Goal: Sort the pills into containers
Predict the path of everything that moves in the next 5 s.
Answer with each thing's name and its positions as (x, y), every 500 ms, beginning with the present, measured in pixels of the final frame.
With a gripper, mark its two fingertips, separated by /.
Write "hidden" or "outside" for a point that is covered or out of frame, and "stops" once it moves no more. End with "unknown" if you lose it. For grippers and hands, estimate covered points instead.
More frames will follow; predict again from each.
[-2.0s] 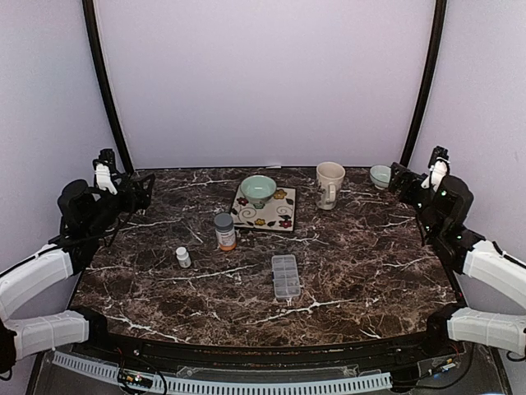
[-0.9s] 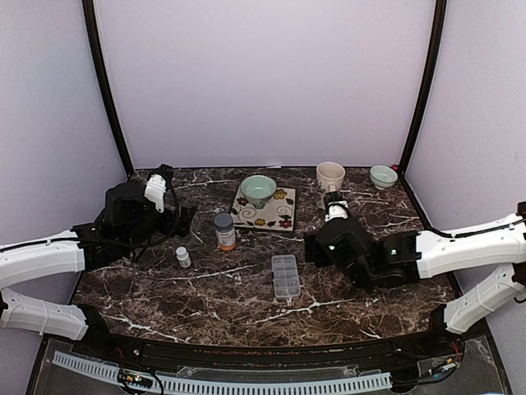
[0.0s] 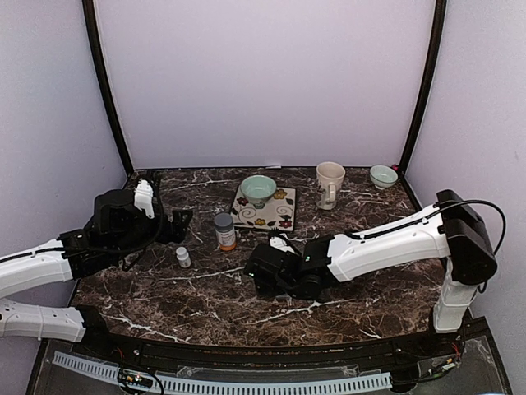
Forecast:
clear plastic pill organizer: (286, 276) hidden hidden hidden (275, 252) (266, 245) (253, 245) (245, 243) (247, 237) (247, 225) (244, 202)
robot's left gripper: (161, 206)/(191, 213) (160, 208)/(190, 213) (162, 211)/(192, 215) (177, 216)/(205, 221) (212, 209)/(233, 207) (223, 221)/(235, 213) (231, 226)/(239, 217) (234, 228)/(236, 225) (234, 228)/(236, 225) (235, 210)/(237, 207) (227, 196)/(229, 191)
robot's right gripper: (261, 277)/(298, 268) (273, 289)/(308, 281) (278, 291)/(309, 284) (282, 290)/(303, 282) (276, 274)/(296, 258) (272, 269)/(289, 248) (260, 268)/(275, 245) (252, 265)/(266, 240) (256, 261)/(268, 235) (264, 244)/(291, 210) (274, 220)/(306, 210)

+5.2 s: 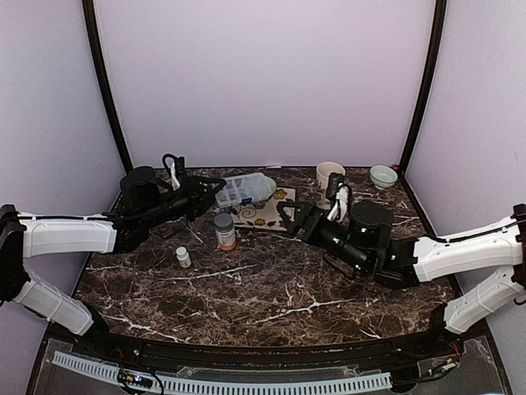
robot's right gripper: (279, 204)/(298, 212) (256, 191)/(261, 209) (252, 188)/(253, 207) (246, 193)/(246, 213) (243, 194)/(243, 209) (243, 197)/(244, 212) (245, 197)/(247, 212) (244, 201)/(246, 212) stops

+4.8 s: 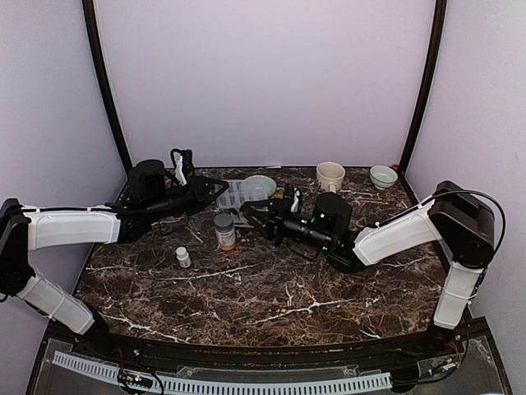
clear plastic pill organizer: (242, 194) (242, 195) (248, 204) (256, 217) (260, 229) (258, 234) (255, 238) (254, 238) (254, 237) (255, 236) (265, 236)
robot's left gripper: (223, 189)/(227, 185) (221, 189)/(225, 185) (230, 195)/(233, 190) (243, 207)/(245, 202) (247, 214)/(250, 211) (247, 219)/(249, 216) (247, 221)/(249, 218) (247, 221)/(249, 218) (247, 221)/(249, 218) (248, 221)/(252, 214) (239, 213)/(245, 204)
robot's right gripper: (245, 204)/(246, 213) (254, 208)/(257, 219) (277, 205)/(293, 211) (274, 239)/(300, 219) (278, 254)/(299, 226) (266, 254)/(286, 223) (263, 260)/(281, 228) (262, 257)/(278, 229) (264, 254)/(277, 230) (265, 255)/(278, 232) (274, 260)/(287, 240)

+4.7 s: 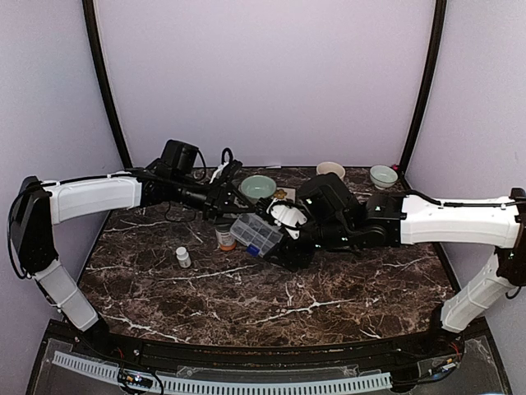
clear plastic pill organizer: (257, 235) (269, 236) (268, 232) (266, 229) (262, 226) (255, 222) (254, 220) (253, 217) (252, 215) stops
robot's left gripper: (248, 218)/(253, 210) (235, 214)/(241, 206) (236, 215)/(238, 208) (242, 219)/(242, 215) (244, 215)/(242, 212) (246, 218)/(244, 217) (245, 215)/(242, 216) (245, 214)/(241, 214) (244, 209)/(241, 210) stops
robot's right gripper: (267, 256)/(280, 234) (277, 256)/(291, 238) (276, 250)/(289, 235) (274, 244)/(286, 231) (270, 241)/(280, 230) (263, 236)/(271, 230) (263, 232)/(269, 229) (263, 231)/(268, 228) (260, 230)/(265, 227) (256, 230)/(262, 227) (251, 230)/(259, 226)

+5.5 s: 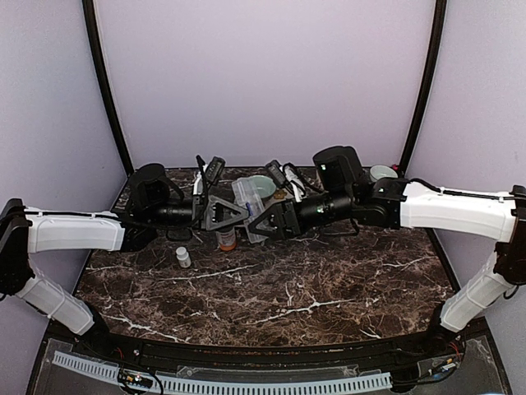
clear plastic pill organizer: (250, 211) (252, 217) (252, 217) (256, 223) (262, 232) (267, 241) (276, 266) (280, 274) stops
robot's left gripper: (250, 217)/(248, 215) (251, 220)/(248, 219) (250, 219)/(246, 220) (250, 220)/(246, 220) (247, 219)/(247, 219) (242, 212)/(242, 213) (232, 220)/(235, 221) (231, 224)/(234, 225) (229, 229)/(233, 230) (227, 232)/(231, 233) (230, 242)/(234, 243)
robot's right gripper: (250, 229)/(263, 224) (252, 235)/(264, 230) (253, 236)/(261, 231) (249, 237)/(259, 233) (250, 241)/(261, 237) (261, 254)/(272, 248) (279, 289)/(294, 280) (285, 284)/(303, 271) (287, 285)/(306, 269) (287, 287)/(304, 271) (287, 284)/(302, 271)

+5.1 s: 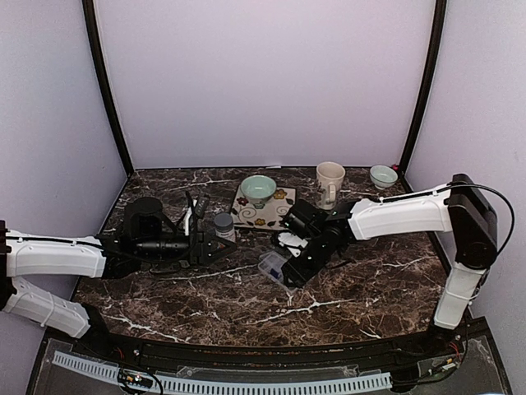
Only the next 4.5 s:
robot's left gripper: (232, 245)/(236, 247) (242, 268)/(248, 270) (248, 270)/(255, 273) (247, 273)/(255, 276) (248, 274)/(255, 276) (250, 272)/(259, 274) (253, 265)/(263, 268) stops
robot's right gripper: (287, 283)/(302, 270) (286, 278)/(300, 267) (288, 277)/(301, 269) (278, 281)/(294, 264) (281, 282)/(298, 264) (285, 277)/(295, 266) (286, 273)/(292, 265) (287, 270)/(293, 263) (289, 270)/(294, 264) (293, 260)/(298, 255)

